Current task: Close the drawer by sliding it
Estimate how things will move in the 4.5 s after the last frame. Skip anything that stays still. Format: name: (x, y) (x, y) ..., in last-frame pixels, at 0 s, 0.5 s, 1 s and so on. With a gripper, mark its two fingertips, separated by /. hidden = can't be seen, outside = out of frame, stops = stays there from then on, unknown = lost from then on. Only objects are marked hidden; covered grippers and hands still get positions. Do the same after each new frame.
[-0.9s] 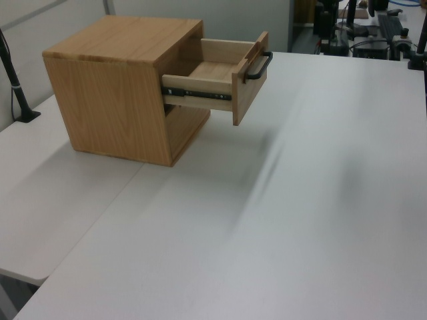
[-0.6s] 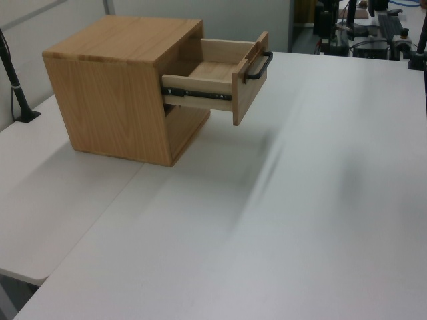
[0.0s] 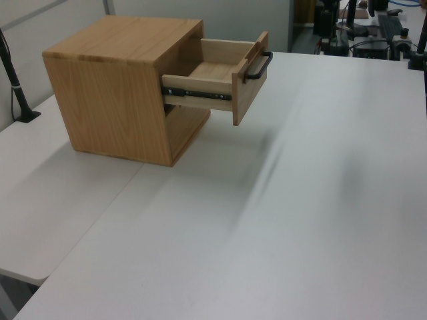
wooden drawer with black handle: (218, 77) (218, 77) (218, 77) (218, 77) (217, 77) (199, 75) (175, 72) (156, 70) (152, 69) (151, 69)
gripper: (330, 38)/(325, 51) (327, 49)/(325, 55) (314, 61)/(313, 61) (289, 75)/(289, 76) (271, 87)/(271, 88) (248, 82)/(248, 83) (221, 75)/(220, 75) (204, 65)/(203, 65) (200, 60)/(200, 60) (215, 81)/(214, 82)

